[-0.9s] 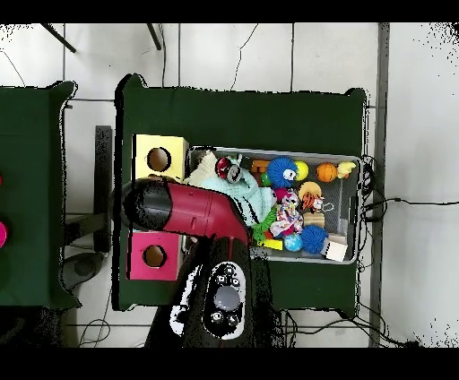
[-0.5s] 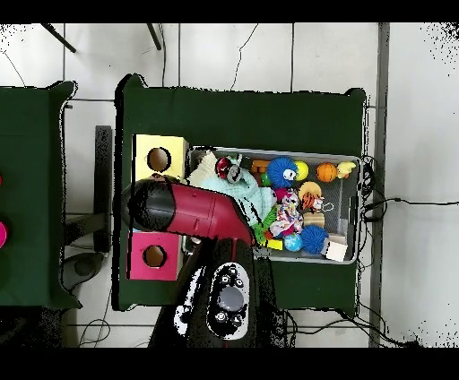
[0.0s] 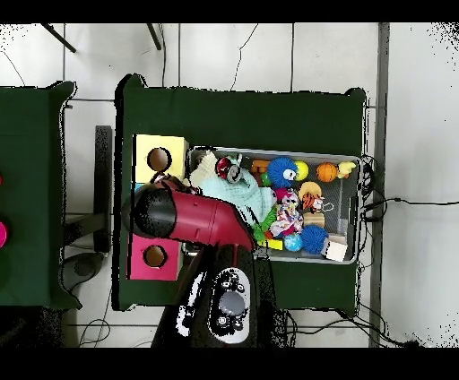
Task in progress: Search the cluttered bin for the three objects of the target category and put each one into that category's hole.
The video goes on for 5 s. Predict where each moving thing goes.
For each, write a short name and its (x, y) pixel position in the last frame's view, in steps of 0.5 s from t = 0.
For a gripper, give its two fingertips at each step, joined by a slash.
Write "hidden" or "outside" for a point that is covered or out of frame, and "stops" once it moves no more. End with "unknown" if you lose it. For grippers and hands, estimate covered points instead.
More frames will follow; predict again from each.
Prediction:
gripper: (181, 180)/(185, 182) (187, 177)/(191, 179) (189, 177)/(193, 179) (189, 178)/(193, 180) (186, 185)/(190, 187) (179, 207)/(183, 208) (179, 215)/(183, 216) (174, 218)/(178, 220) (171, 222)/(174, 223) stops

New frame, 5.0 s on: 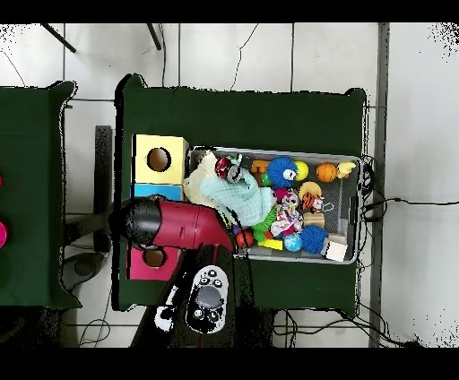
gripper: (169, 219)/(172, 220) (168, 217)/(171, 218) (164, 209)/(167, 210) (155, 201)/(158, 202) (158, 196)/(160, 196) (171, 192)/(173, 192) (179, 189)/(181, 190) (173, 187)/(187, 192) (173, 189)/(187, 195) (182, 190)/(196, 196) (206, 183)/(219, 190)

